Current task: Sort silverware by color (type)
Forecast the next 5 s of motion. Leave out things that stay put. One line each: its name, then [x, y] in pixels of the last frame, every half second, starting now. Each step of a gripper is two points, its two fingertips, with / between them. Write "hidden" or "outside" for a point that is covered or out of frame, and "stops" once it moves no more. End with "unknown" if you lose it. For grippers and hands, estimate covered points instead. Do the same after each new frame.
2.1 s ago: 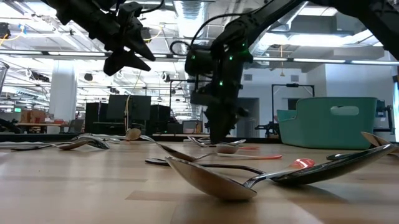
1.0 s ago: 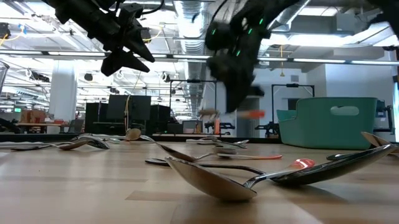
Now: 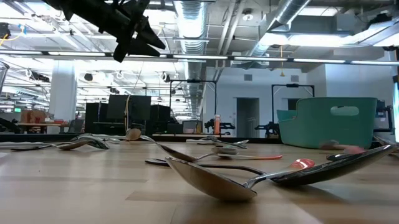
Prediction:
silver spoon with red-orange handle: [342, 147] [286, 150] [264, 151] [264, 151] [267, 147] [274, 144] [277, 124] [334, 35] hidden hidden hidden
plain silver spoon: [219, 150] [215, 150] [213, 149] [213, 149] [210, 150] [206, 150] stops
robot's left gripper: [160, 55]/[165, 49] [162, 50]/[166, 44] [163, 52]/[166, 45] [161, 56]/[165, 49] [159, 59]/[163, 53] [156, 64]/[160, 58] [155, 65]/[160, 58] [152, 69]/[157, 63] [150, 72]/[154, 66] [151, 69]/[156, 64] [152, 69]/[156, 64]
robot's right gripper: outside [358, 43]/[367, 45] [263, 107]/[273, 109] [233, 136]/[244, 138] [236, 147]/[243, 150] [244, 155]/[245, 155] [242, 130]/[243, 130] [283, 58]/[283, 59] outside outside outside

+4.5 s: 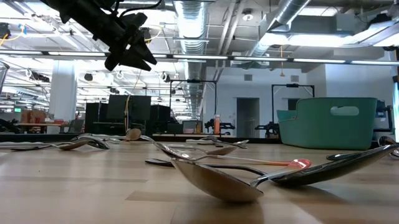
black spoon: [357, 154] [357, 154] [357, 154] [357, 154] [357, 154] [357, 154] [357, 154] [357, 154] [340, 153] [313, 150] [308, 150]
shiny silver spoon: [390, 146] [390, 146] [390, 146] [390, 146] [390, 146] [390, 146] [390, 146] [390, 146] [380, 148] [364, 152] [360, 152]
robot's left gripper: [151, 69]/[156, 64] [152, 69]/[156, 64] [149, 73]/[152, 68] [135, 85]/[139, 80] [140, 75]/[142, 68] [164, 83]/[167, 74] [161, 84]/[165, 74] [161, 84]/[164, 75] [152, 92]/[156, 84] [153, 93]/[156, 86] [147, 97]/[150, 91]
robot's right gripper: outside outside [361, 37]/[371, 43] [249, 63]/[262, 75] [241, 51]/[252, 67] [287, 94]/[294, 101] [374, 136]/[363, 137] [365, 148]/[351, 147] [378, 164]/[360, 161] [293, 135]/[290, 135] [318, 156]/[307, 153]

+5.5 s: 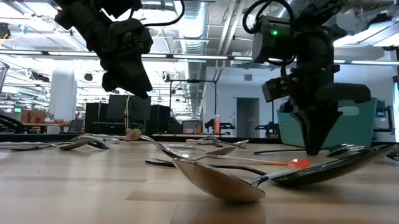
black spoon: [308, 150] [255, 67] [220, 16] hidden hidden hidden [137, 17] [62, 12] [19, 16] hidden hidden
robot's left gripper: [147, 98]/[150, 91] [178, 65]/[181, 54] [195, 25]/[197, 13] outside outside outside [153, 33]/[153, 33] [65, 20]/[65, 20] outside outside outside
robot's right gripper: [315, 160]/[314, 160] [271, 83]/[271, 83] outside outside outside outside outside/[187, 1] [191, 2]/[192, 10] [192, 4]/[192, 12] [192, 15]/[193, 23] [192, 17]/[193, 25]

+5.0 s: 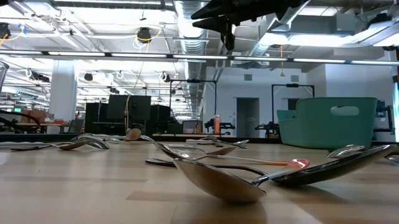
plain silver spoon: [204, 150] [204, 150] [204, 150] [204, 150] [204, 150] [204, 150] [204, 150] [205, 150] [207, 149] [208, 148] [225, 135]
silver spoon with red-orange handle: [239, 180] [239, 180] [240, 181] [240, 181] [240, 181] [242, 181] [247, 182] [250, 182] stops
robot's left gripper: outside outside outside outside [137, 23]/[138, 14] [139, 44]/[140, 38] [132, 55]/[132, 50] [120, 63]/[119, 59] stops
robot's right gripper: [192, 17]/[193, 25] [207, 46]/[209, 54] [199, 56]/[201, 64] [195, 55]/[195, 57] [210, 73]/[213, 79] [205, 118]/[214, 124] [193, 137]/[203, 140] [182, 145]/[192, 147] [202, 153]/[202, 153] [209, 140]/[214, 140] [215, 152]/[223, 151]

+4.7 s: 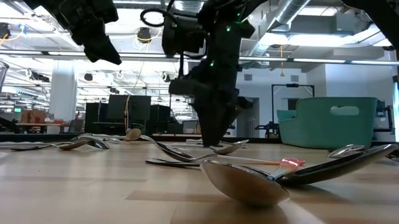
plain silver spoon: [209, 148] [236, 126] [263, 105] [284, 87] hidden hidden hidden hidden hidden hidden hidden
robot's left gripper: [120, 64]/[119, 60] [126, 60]/[126, 56] [133, 54]/[135, 49] [140, 48]/[143, 43] [144, 67]/[148, 63] [145, 67]/[148, 62] [145, 67]/[148, 63] [158, 54]/[162, 48] [159, 50]/[163, 44] [158, 52]/[162, 46] [169, 21]/[170, 13]
robot's right gripper: [209, 146]/[217, 145] [224, 153]/[225, 152] [246, 114]/[246, 114] [296, 92]/[296, 92] [323, 99]/[324, 99] [311, 105]/[323, 104] [284, 93]/[294, 96] [274, 71]/[280, 80] [280, 72]/[286, 81] [274, 73]/[278, 82] [237, 49]/[240, 62]

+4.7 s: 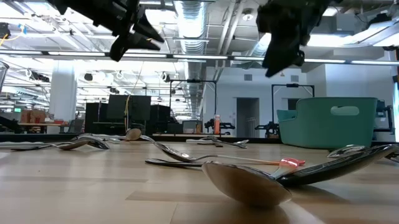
silver spoon with red-orange handle: [219, 157] [219, 157] [219, 157] [219, 157] [221, 157] [226, 157] [238, 156] [249, 156] [251, 156] [254, 156] [260, 156]
robot's left gripper: [161, 48]/[164, 42] [166, 12]/[165, 2] [135, 48]/[135, 41] [125, 49]/[125, 42] [125, 50]/[125, 43] [124, 52]/[124, 44] [128, 60]/[129, 54] [139, 57]/[140, 51] stops
robot's right gripper: [264, 66]/[267, 76] [232, 57]/[236, 68] [238, 98]/[240, 106] [237, 141]/[239, 144] [240, 166]/[239, 166] [255, 169]/[255, 169] [276, 62]/[276, 62] [243, 125]/[250, 128] [239, 138]/[245, 140] [262, 164]/[267, 165] [270, 164]/[271, 164]

